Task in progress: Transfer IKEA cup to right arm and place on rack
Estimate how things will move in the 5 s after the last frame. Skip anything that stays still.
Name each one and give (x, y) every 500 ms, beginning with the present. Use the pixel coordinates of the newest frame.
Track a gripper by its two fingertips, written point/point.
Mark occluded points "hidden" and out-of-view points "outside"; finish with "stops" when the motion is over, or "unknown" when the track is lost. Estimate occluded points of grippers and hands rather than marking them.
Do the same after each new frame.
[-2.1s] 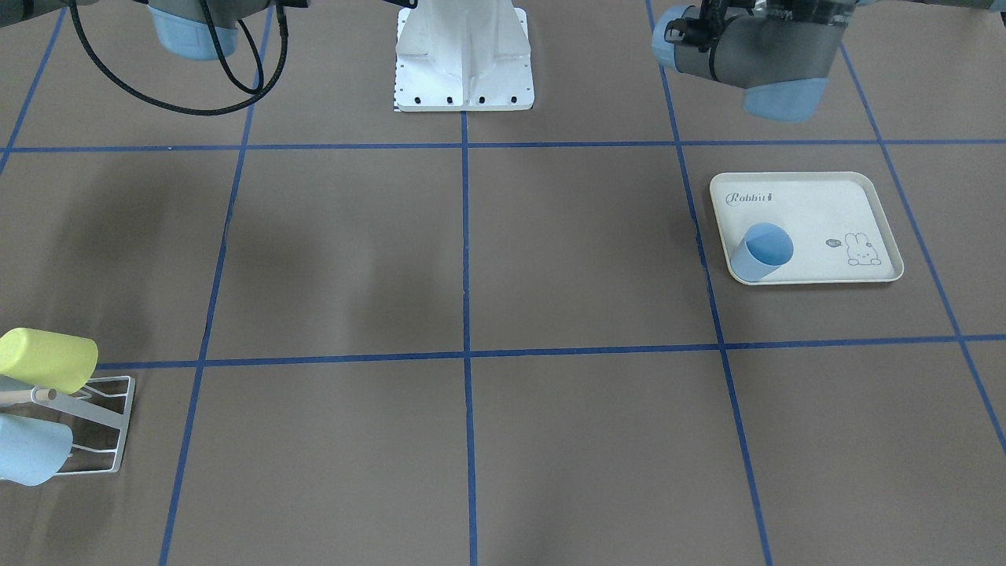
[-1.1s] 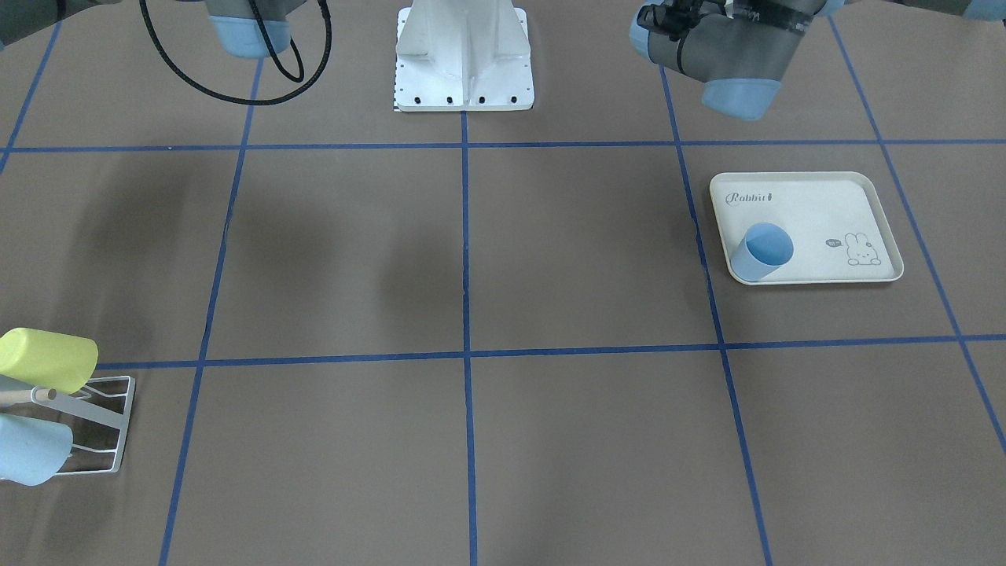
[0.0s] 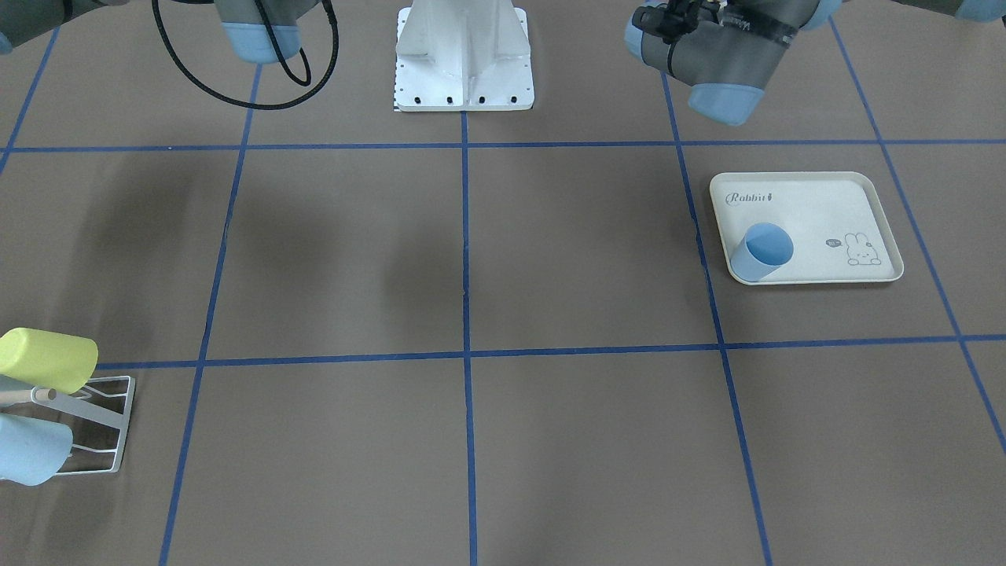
pale pink cup: hidden hidden hidden hidden hidden hidden hidden hidden hidden (160, 281) (59, 332)
robot's left gripper: outside outside outside outside outside outside outside (641, 61)/(648, 33) (737, 177)/(718, 154) (810, 234)/(773, 221) (880, 265)/(823, 260)
robot's right gripper: outside outside outside outside outside outside outside outside/(388, 60) (279, 135)/(256, 181) (176, 251)/(128, 279) (63, 310)/outside

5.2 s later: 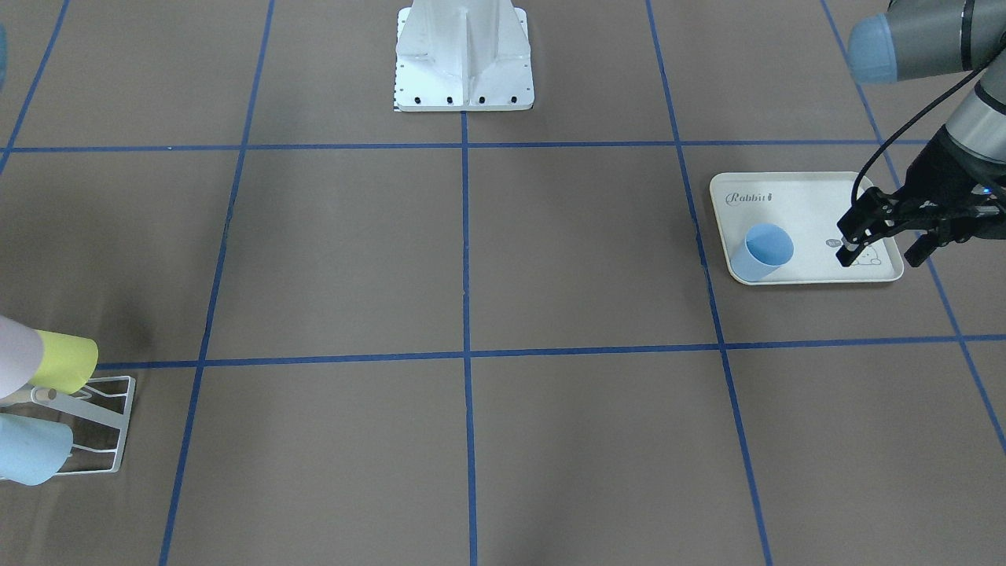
robot's left gripper: (906, 262)/(843, 261) (922, 249)/(856, 252) (921, 242)/(855, 245) (920, 240)/(854, 243) (918, 241)/(853, 244) (916, 241)/(851, 244) (912, 242)/(846, 244) (910, 242)/(845, 244) (902, 242)/(837, 245) (902, 241)/(838, 243) (906, 250)/(844, 250)
robot's right gripper: (3, 336)/outside outside outside outside outside outside outside outside outside outside outside

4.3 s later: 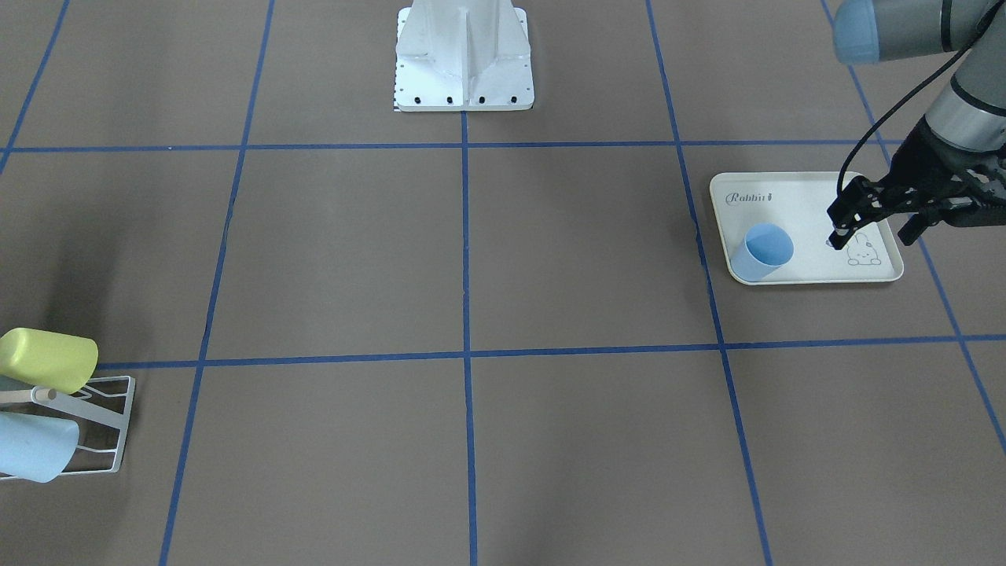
blue cup: (762, 253) (762, 253) (762, 253) (758, 246) (755, 239) (747, 230) (668, 188) (588, 146) (531, 109) (524, 83) (531, 44)
robot's left gripper: (901, 241)/(837, 244) (907, 242)/(843, 242) (874, 253)/(816, 251) (814, 244)/(765, 242) (800, 246)/(763, 245) (774, 228)/(772, 228) (749, 194)/(747, 194) (628, 152)/(626, 152) (539, 100)/(537, 100) (539, 85)/(538, 84) (541, 41)/(541, 40)
robot's right gripper: outside outside outside outside outside outside (89, 308)/(22, 323) (223, 230)/(162, 247) (357, 140)/(312, 174) (398, 58)/(367, 109) outside/(399, 67)

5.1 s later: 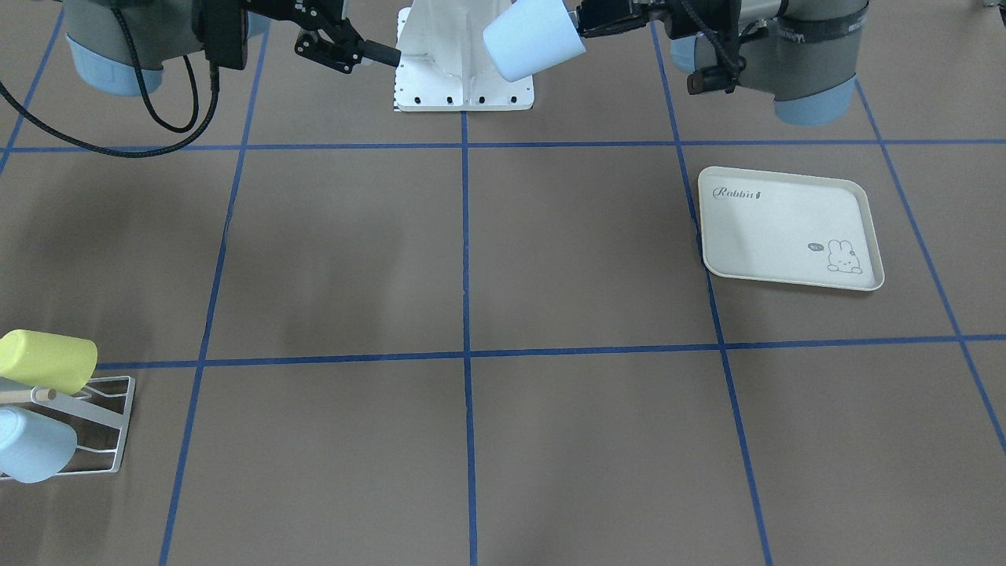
robot's left gripper: (542, 30)/(542, 29) outside outside outside outside outside outside outside outside outside outside
robot's right gripper: outside/(406, 59) outside outside outside outside outside outside outside outside outside outside

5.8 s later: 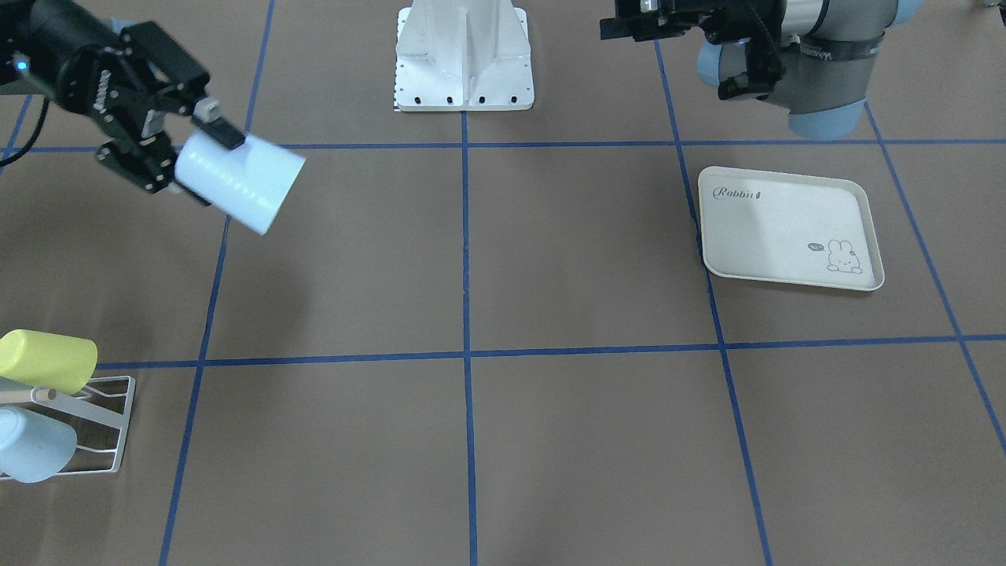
blue cup: (242, 179) (68, 297) hidden hidden hidden hidden hidden hidden hidden hidden hidden
robot's left gripper: (600, 29)/(614, 8) (619, 113)/(626, 91) (684, 194)/(673, 170) (813, 254)/(780, 234) (922, 270)/(873, 253) (964, 268)/(910, 253) (964, 264)/(910, 249) (964, 264)/(910, 249) (963, 264)/(909, 249) (963, 264)/(910, 249) (1002, 272)/(939, 258)
robot's right gripper: (249, 148)/(229, 197) (40, 296)/outside outside outside outside outside outside outside outside outside outside

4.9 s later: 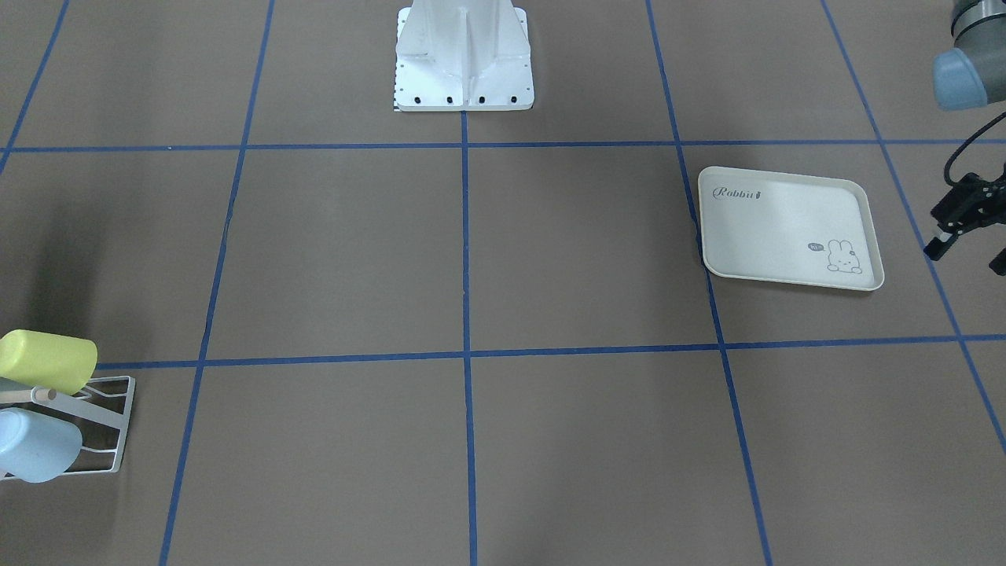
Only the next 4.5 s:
robot's left gripper: (993, 272)/(932, 257) outside/(1000, 255) outside outside outside outside outside outside outside outside

